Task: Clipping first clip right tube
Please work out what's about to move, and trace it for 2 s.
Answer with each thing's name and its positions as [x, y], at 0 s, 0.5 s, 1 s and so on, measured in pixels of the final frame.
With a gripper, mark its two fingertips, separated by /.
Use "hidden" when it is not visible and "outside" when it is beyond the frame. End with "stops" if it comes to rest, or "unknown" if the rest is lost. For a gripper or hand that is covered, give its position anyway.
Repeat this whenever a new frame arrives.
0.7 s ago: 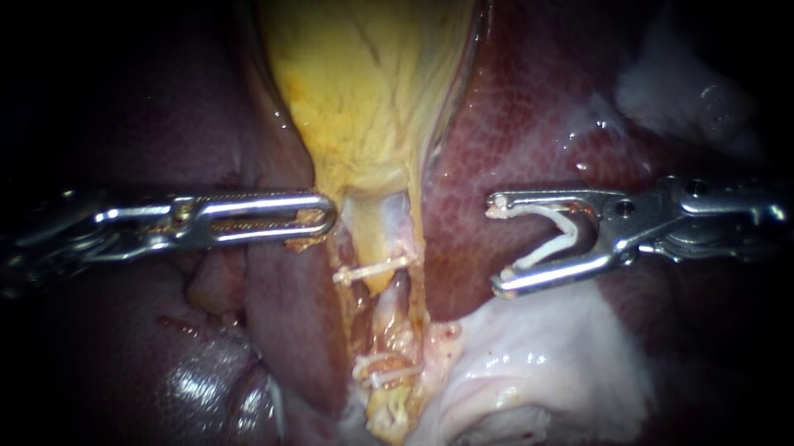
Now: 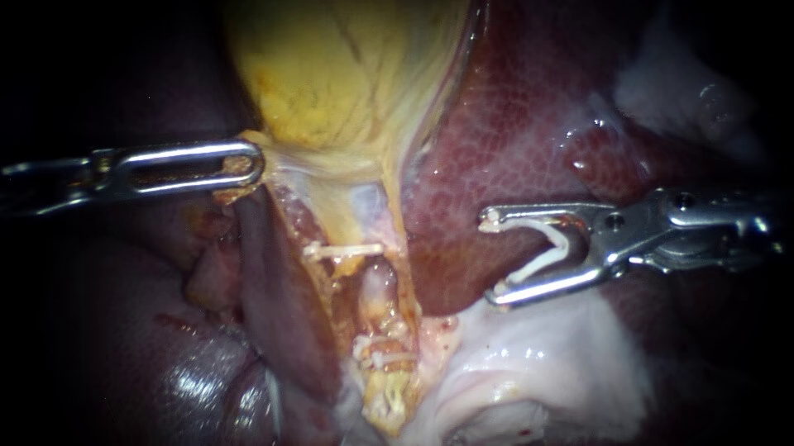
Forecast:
white surgical clip: [530, 249] [463, 281] [421, 304] [411, 324] [407, 344]
right gripper: [481, 218]/[489, 300] [426, 256]/[431, 322] [384, 281]/[392, 342] [374, 305]/[382, 356] [371, 331]/[377, 368]

